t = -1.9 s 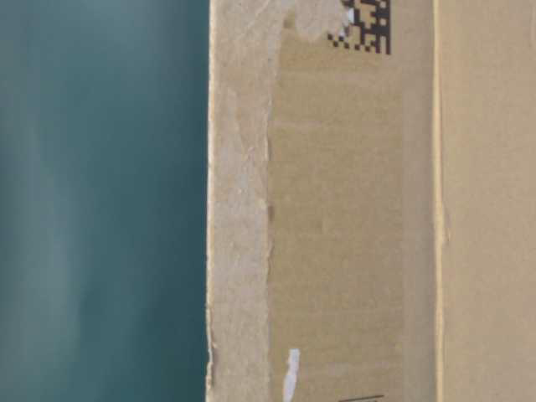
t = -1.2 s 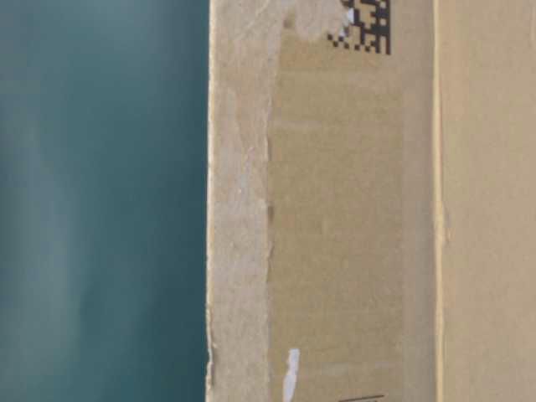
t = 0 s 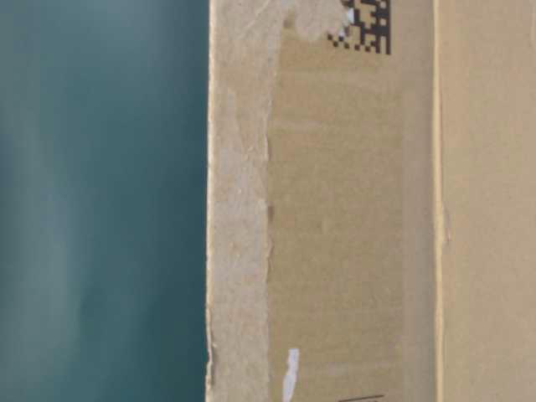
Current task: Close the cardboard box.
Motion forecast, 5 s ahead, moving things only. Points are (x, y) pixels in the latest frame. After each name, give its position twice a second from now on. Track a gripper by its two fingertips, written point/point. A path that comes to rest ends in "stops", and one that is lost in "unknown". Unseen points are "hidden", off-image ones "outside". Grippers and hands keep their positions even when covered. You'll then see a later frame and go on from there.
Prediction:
cardboard box: (372, 201) (372, 201) (372, 201) (372, 201) (372, 201) (372, 201) (372, 201) (372, 201) (371, 201) (379, 202) (423, 206)
left gripper: outside outside (310, 306)/(315, 310) (308, 242)/(313, 246) (306, 185)/(311, 189) (326, 180)/(331, 184) (331, 179)/(337, 183) (331, 181)/(338, 185) stops
right gripper: outside (239, 94)/(245, 89) (312, 115)/(317, 110) (324, 115)/(329, 110) (328, 113)/(333, 108) (328, 113)/(333, 108) (235, 123)/(243, 117) (60, 27)/(73, 22) outside (276, 19)/(286, 16) (354, 78)/(365, 74)

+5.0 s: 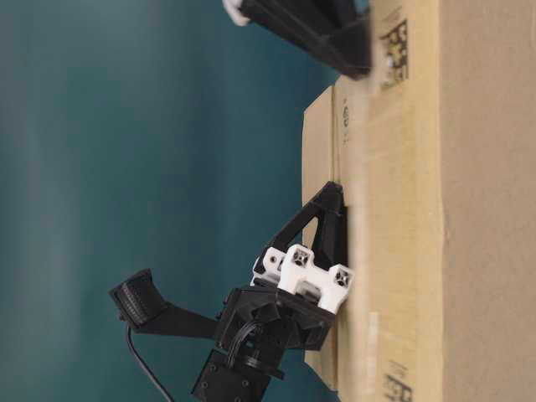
cardboard box: (424, 206) (410, 207) (407, 208) (407, 208) (407, 208) (407, 208) (396, 209) (388, 209) (414, 207) (432, 204) (436, 203)
left gripper: (332, 183)/(340, 188) (316, 189)/(323, 194) (236, 207)/(244, 212) (211, 228)/(218, 234) (280, 244)/(284, 250) (289, 247)/(292, 253) (239, 246)/(241, 253) (217, 246)/(219, 254) (278, 271)/(280, 280) (329, 293)/(331, 302) (343, 304)/(348, 313)
right gripper: (355, 79)/(366, 75) (370, 86)/(380, 81) (372, 89)/(382, 84) (372, 91)/(382, 85) (372, 91)/(382, 85) (372, 91)/(382, 85) (369, 92)/(380, 87) (369, 93)/(379, 88) (355, 92)/(365, 87) (344, 94)/(355, 89) (344, 98)/(355, 92)

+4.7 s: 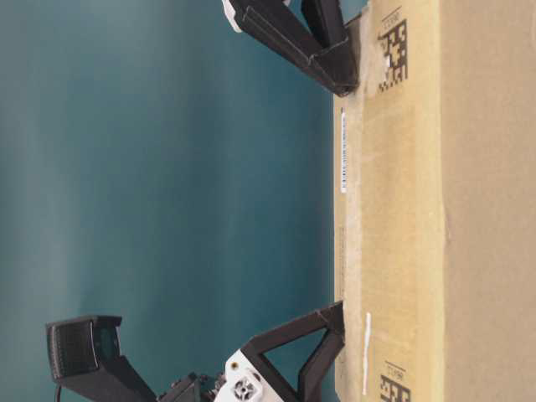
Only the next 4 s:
left gripper: (347, 302)/(350, 311) (340, 306)/(345, 315) (332, 309)/(340, 318) (333, 321)/(343, 330) (345, 343)/(355, 351) (356, 365)/(367, 372) stops
right gripper: (342, 96)/(353, 90) (347, 100)/(357, 94) (351, 103)/(361, 98) (355, 105)/(364, 100) stops

